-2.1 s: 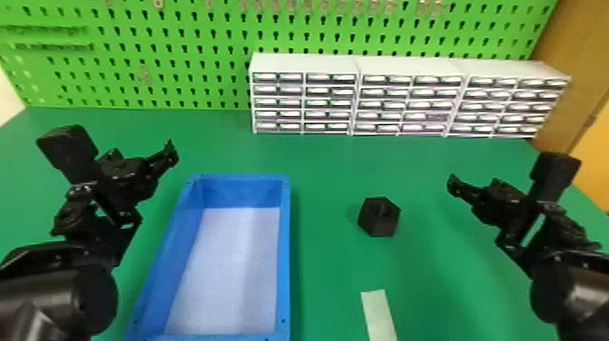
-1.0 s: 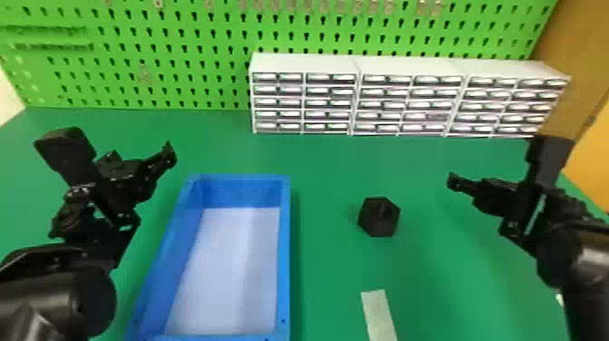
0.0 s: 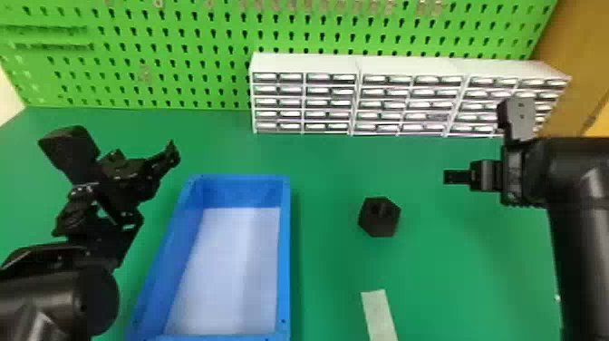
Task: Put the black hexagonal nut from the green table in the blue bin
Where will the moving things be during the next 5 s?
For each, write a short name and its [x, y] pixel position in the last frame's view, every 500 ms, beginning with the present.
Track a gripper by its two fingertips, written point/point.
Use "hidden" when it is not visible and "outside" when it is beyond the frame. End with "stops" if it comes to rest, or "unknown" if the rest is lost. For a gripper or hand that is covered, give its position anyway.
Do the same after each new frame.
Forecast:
robot's right gripper: [446, 179]/[490, 181] [427, 183]/[467, 185] [403, 182]/[440, 182] [386, 191]/[422, 188] [385, 198]/[420, 196] [385, 201]/[420, 199] [384, 206]/[419, 204] [385, 210]/[419, 208] [385, 213]/[419, 212] [385, 215]/[419, 213] [390, 215]/[406, 213]

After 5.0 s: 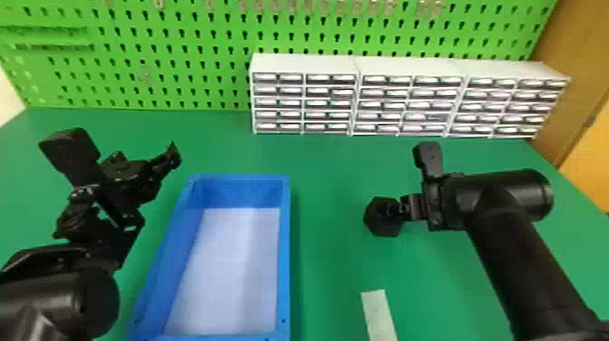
black hexagonal nut: [383, 217] [384, 214] [388, 190] [391, 165] [386, 128] [345, 120] [285, 135] [248, 164] [229, 186] [225, 202] [222, 219]
robot's right gripper: [390, 215]/[406, 213] [390, 214]/[401, 212] [392, 206]/[401, 204] [401, 174]/[410, 173] [400, 119]/[409, 119] [359, 99]/[367, 100] [292, 131]/[300, 129] [249, 165]/[257, 162] [237, 180]/[245, 176] [232, 190]/[259, 176] [238, 187]/[267, 173]

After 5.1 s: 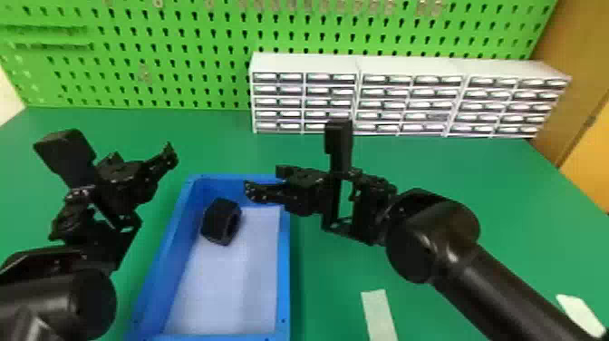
robot's left gripper: [117, 153]/[167, 144] [117, 155]/[166, 146] [115, 155]/[164, 145] [116, 158]/[164, 147] [112, 156]/[160, 145] [107, 157]/[156, 145] [114, 149]/[163, 138] [111, 146]/[160, 135] stops
robot's right gripper: [244, 183]/[273, 170] [337, 148]/[367, 145] [438, 157]/[473, 163] [519, 165]/[557, 178] [532, 156]/[567, 171] [531, 154]/[565, 169] [521, 145]/[556, 158] [512, 144]/[547, 156] [509, 146]/[544, 158] [507, 148]/[541, 160] [501, 149]/[535, 161]

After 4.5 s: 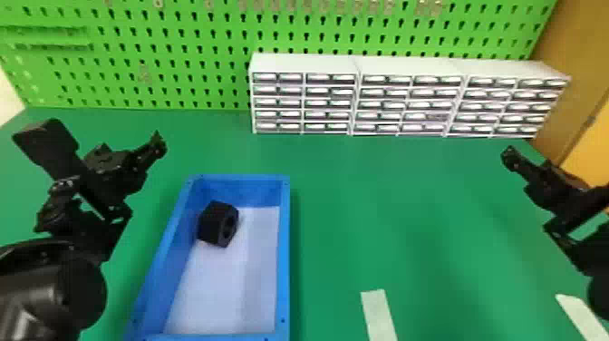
robot's right gripper: [507, 148]/[541, 160] [501, 149]/[535, 161] [500, 148]/[533, 160] [497, 149]/[531, 161] stops

